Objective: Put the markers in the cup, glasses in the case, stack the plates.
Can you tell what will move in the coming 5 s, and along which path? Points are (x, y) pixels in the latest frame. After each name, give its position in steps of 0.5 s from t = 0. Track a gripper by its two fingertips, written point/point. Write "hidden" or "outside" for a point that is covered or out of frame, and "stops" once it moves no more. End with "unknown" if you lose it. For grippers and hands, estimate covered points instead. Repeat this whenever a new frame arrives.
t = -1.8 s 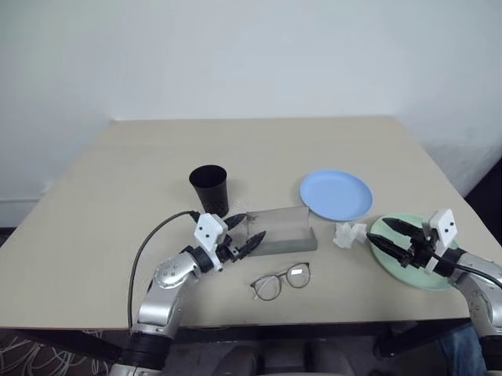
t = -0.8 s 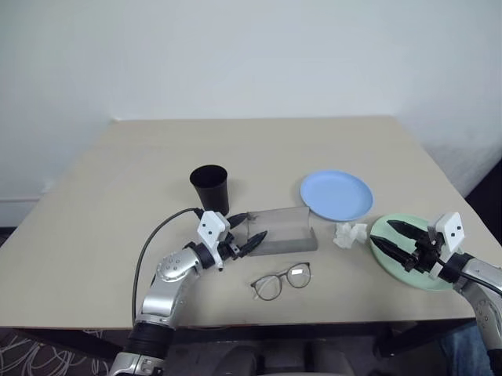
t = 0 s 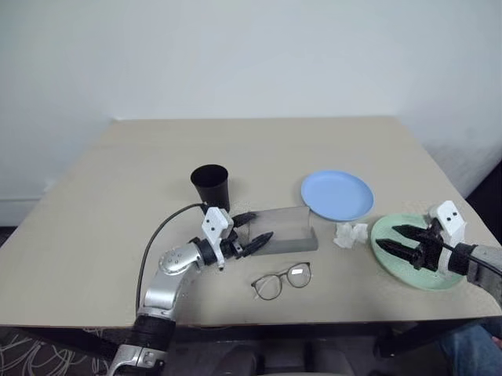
green plate: (418, 252) (418, 252) (418, 252) (413, 242) (422, 230) (385, 185) (347, 181) (334, 191) stops
left gripper: (256, 214)/(274, 232) (260, 212)/(275, 230) (272, 220)/(285, 243) (275, 229)/(285, 253) (275, 228)/(286, 252) (274, 223)/(285, 246) (271, 217)/(284, 239) (269, 215)/(283, 237) stops
right gripper: (392, 227)/(376, 240) (373, 244)/(355, 255) (376, 244)/(358, 254) (375, 244)/(373, 247) (384, 225)/(382, 228) (356, 196)/(354, 200) (329, 195)/(326, 199) (318, 197)/(315, 209) (329, 180)/(321, 199) (358, 213)/(350, 227) (358, 225)/(347, 240)

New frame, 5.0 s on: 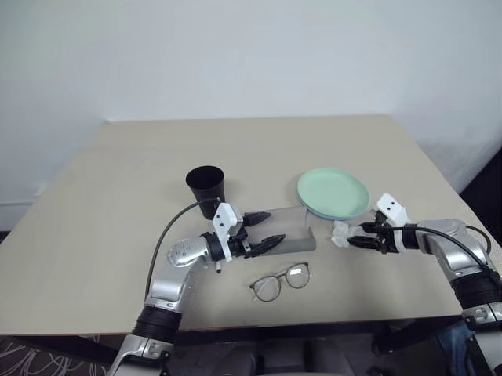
crumpled white tissue: (349, 234) (344, 230) (341, 197) (337, 193) (333, 198) stops
eyeglasses: (282, 281) (282, 281) (282, 281) (282, 281) (279, 281) (278, 280) (278, 280) (278, 280) (278, 280) (284, 270) (284, 240)
left gripper: (271, 214)/(285, 235) (272, 214)/(285, 235) (272, 214)/(285, 236) (270, 215)/(284, 236) (271, 218)/(283, 240) (274, 239)/(278, 262) (275, 263)/(274, 287) (279, 268)/(278, 285) (282, 273)/(282, 282) (287, 261)/(286, 266) (286, 231)/(285, 236)
right gripper: (358, 225)/(347, 240) (352, 230)/(350, 233) (351, 195)/(348, 199) (351, 178)/(342, 189) (347, 193)/(337, 212) (338, 213)/(330, 233) (331, 219)/(323, 239) (333, 220)/(324, 240) stops

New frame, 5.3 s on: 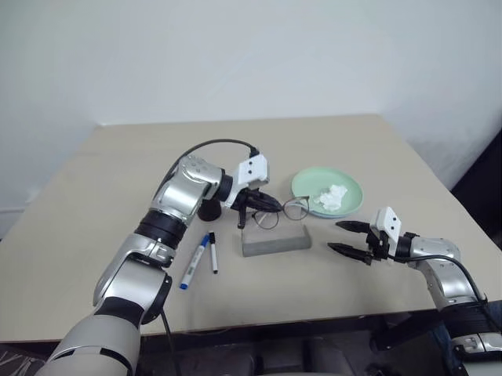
eyeglasses: (281, 212) (278, 228) (272, 240) (275, 242) (275, 242) (275, 242) (275, 242) hidden hidden hidden hidden
gray glasses case: (275, 232) (275, 232) (275, 232) (275, 234) (275, 234) (275, 234) (277, 243) stops
left gripper: (282, 206)/(281, 210) (281, 222)/(278, 226) (275, 234)/(273, 238) (277, 228)/(277, 244) (284, 183)/(287, 196) (268, 199)/(267, 203) (272, 223)/(271, 228) (271, 236)/(269, 240) (256, 221)/(256, 225) (213, 226)/(217, 228) (187, 241)/(202, 245)
right gripper: (335, 223)/(327, 244) (333, 222)/(325, 242) (333, 221)/(325, 241) (332, 221)/(323, 241) (333, 222)/(324, 242) (329, 217)/(320, 238) (328, 215)/(319, 236) (327, 212)/(318, 233) (325, 212)/(317, 233) stops

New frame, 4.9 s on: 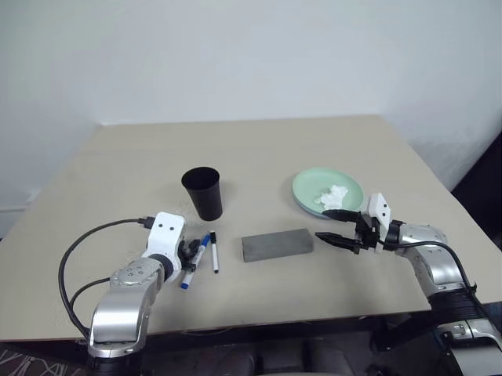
blue-capped marker: (195, 262) (191, 261) (185, 259) (212, 230) (196, 146) hidden (191, 190) stops
left gripper: (195, 240)/(200, 241) (188, 245)/(198, 249) (189, 250)/(195, 253) (217, 219)/(222, 226) (193, 137)/(202, 139) (193, 140)/(218, 150) (184, 116)/(216, 128) (171, 147)/(206, 155) (187, 208)/(212, 211) (197, 236)/(216, 236) (200, 236)/(214, 235)
right gripper: (322, 212)/(315, 233) (323, 214)/(315, 234) (324, 215)/(316, 235) (325, 211)/(317, 232) (322, 208)/(315, 228) (325, 210)/(317, 230) (325, 209)/(316, 229) (322, 208)/(316, 229) (316, 207)/(310, 228) stops

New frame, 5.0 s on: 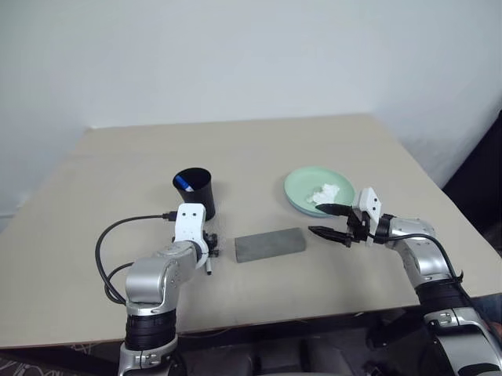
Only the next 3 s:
black-capped marker: (208, 254) (202, 251) (231, 201) (192, 139) (192, 147) hidden hidden
left gripper: (200, 236)/(214, 235) (203, 233)/(209, 233) (246, 180)/(250, 184) (192, 116)/(198, 119) (188, 124)/(202, 129) (185, 132)/(210, 140) (193, 142)/(216, 150)
right gripper: (315, 207)/(308, 227) (315, 206)/(307, 226) (315, 206)/(307, 226) (315, 206)/(308, 226) (318, 196)/(311, 216) stops

